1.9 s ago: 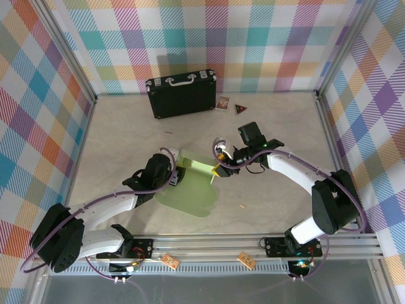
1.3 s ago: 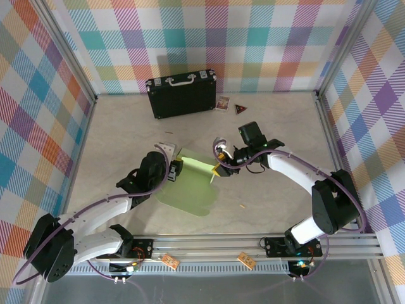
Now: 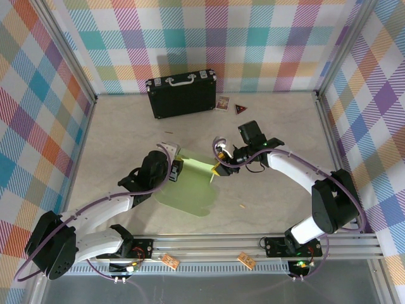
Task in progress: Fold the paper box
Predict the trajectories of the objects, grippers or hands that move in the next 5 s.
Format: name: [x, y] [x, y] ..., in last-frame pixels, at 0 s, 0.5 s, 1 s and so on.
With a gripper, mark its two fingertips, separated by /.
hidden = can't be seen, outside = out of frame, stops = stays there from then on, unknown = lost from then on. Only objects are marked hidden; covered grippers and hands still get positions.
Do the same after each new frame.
light green paper box: [189, 182] [187, 182] [187, 182] [187, 182] [187, 183] [188, 179] [192, 163] [194, 157] [195, 154] [194, 156] [193, 158]
robot's left gripper: [172, 157]/[179, 160] [172, 162]/[178, 164] [172, 164]/[177, 166] [174, 167]/[175, 167] [173, 167]/[175, 168] [160, 156]/[182, 161] [133, 165]/[155, 158] [153, 178]/[172, 168] [167, 161]/[181, 155] [176, 154]/[176, 154] [177, 148]/[178, 148]
robot's right gripper: [213, 170]/[214, 163] [213, 170]/[214, 164] [212, 170]/[214, 164] [213, 170]/[214, 164] [212, 170]/[214, 164] [212, 168]/[215, 162] [217, 160]/[221, 158] [217, 158]/[221, 157] [217, 159]/[221, 159] [215, 160]/[220, 161] [215, 159]/[226, 157]

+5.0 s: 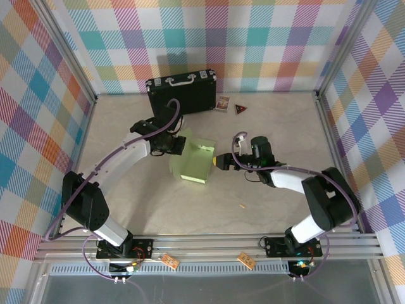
light green paper box: [193, 158] [192, 165] [191, 172] [190, 174] [189, 174] [191, 173] [193, 173] stops
robot's left gripper: [177, 148]/[177, 148] [181, 156]/[181, 156] [184, 158]/[184, 158] [184, 159]/[185, 160] [183, 158]/[184, 159] [183, 159]/[183, 159] [186, 160]/[186, 160] [187, 161]/[187, 161] [187, 160]/[188, 160] stops
robot's right gripper: [215, 159]/[226, 158] [220, 154]/[229, 151] [212, 169]/[217, 168] [205, 174]/[209, 173] [208, 182]/[214, 178] [210, 178]/[212, 176] [213, 172]/[213, 172] [212, 171]/[213, 170] [212, 172]/[214, 169] [206, 172]/[213, 163] [210, 170]/[215, 165]

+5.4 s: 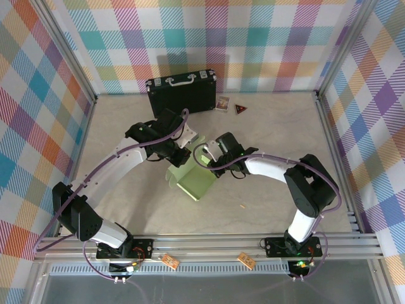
light green paper box: [193, 170] [192, 169] [192, 169] [191, 170] [189, 178] [190, 181] [188, 180] [187, 176] [187, 168] stops
robot's left gripper: [186, 158]/[186, 159] [187, 157]/[187, 157] [187, 157]/[187, 158] [185, 159]/[186, 160] [184, 164]/[184, 164] [187, 166]/[187, 166] [188, 165]/[188, 166] [186, 152]/[190, 158] [124, 152]/[144, 148] [139, 158]/[145, 155] [157, 158]/[157, 158]
robot's right gripper: [210, 166]/[210, 166] [205, 164]/[209, 160] [203, 162]/[207, 158] [202, 164]/[208, 157] [212, 166]/[227, 151] [213, 169]/[220, 159] [209, 165]/[209, 164] stops

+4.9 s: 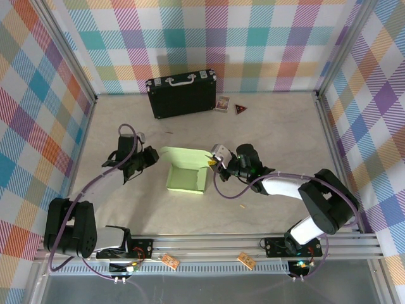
light green paper box: [187, 170] [186, 170] [185, 170] [185, 171] [185, 172] [187, 173] [188, 173] [189, 174] [193, 171] [200, 163] [204, 164]
robot's left gripper: [155, 155]/[156, 155] [161, 160]/[161, 160] [141, 159]/[142, 158] [156, 154]/[156, 154] [162, 156]/[162, 156] [161, 156]/[162, 156] [163, 161]/[166, 160] [161, 164]/[167, 162] [156, 161]/[164, 160] [162, 146]/[171, 151] [172, 149]/[176, 156]
robot's right gripper: [209, 163]/[209, 162] [207, 163]/[207, 163] [207, 164]/[207, 163] [206, 162]/[206, 161] [204, 162]/[204, 162] [201, 161]/[201, 161] [202, 159]/[202, 159] [201, 158]/[202, 158] [211, 157]/[211, 157] [222, 151]/[222, 151] [226, 149]/[226, 149]

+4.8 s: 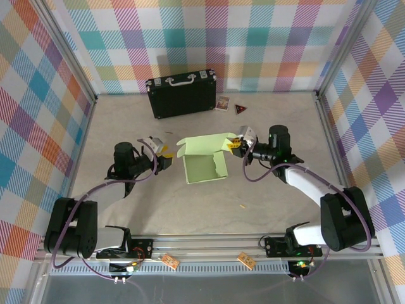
light green paper box: [204, 158] [204, 169] [204, 166] [206, 166] [207, 165] [207, 165] [207, 162] [208, 160] [209, 157] [208, 155] [204, 155]
robot's left gripper: [168, 148]/[174, 154] [172, 146]/[176, 154] [178, 151]/[179, 160] [183, 156]/[184, 166] [185, 157]/[185, 168] [187, 156]/[188, 168] [189, 158]/[190, 170] [190, 159]/[190, 171] [189, 163]/[191, 178] [180, 157]/[186, 171] [166, 144]/[177, 153]
robot's right gripper: [228, 146]/[228, 145] [226, 152]/[226, 152] [226, 149]/[226, 149] [225, 148]/[225, 148] [225, 147]/[225, 147] [216, 147]/[216, 147] [213, 144]/[213, 143] [213, 144]/[213, 144] [219, 142]/[219, 142] [227, 141]/[227, 141] [227, 143]/[227, 142]

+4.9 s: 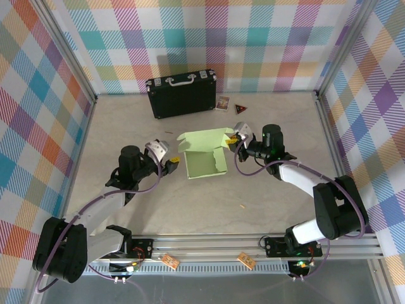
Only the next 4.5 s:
light green paper box: [204, 154] [203, 159] [201, 165] [201, 167] [191, 171] [190, 175] [190, 180] [187, 183] [183, 185] [181, 183]
robot's left gripper: [168, 147]/[178, 157] [164, 118]/[178, 130] [193, 139]/[199, 153] [196, 150]/[196, 150] [189, 155]/[189, 155] [186, 155]/[186, 156] [186, 158]/[186, 158] [185, 162]/[185, 162] [181, 164]/[181, 164] [179, 164]/[179, 164]
robot's right gripper: [227, 141]/[227, 141] [222, 152]/[222, 152] [220, 152]/[220, 152] [219, 154]/[220, 153] [216, 166]/[220, 148] [236, 152]/[247, 141] [214, 166]/[218, 153] [206, 178]/[206, 164] [201, 176]/[201, 166] [198, 171]/[198, 171]

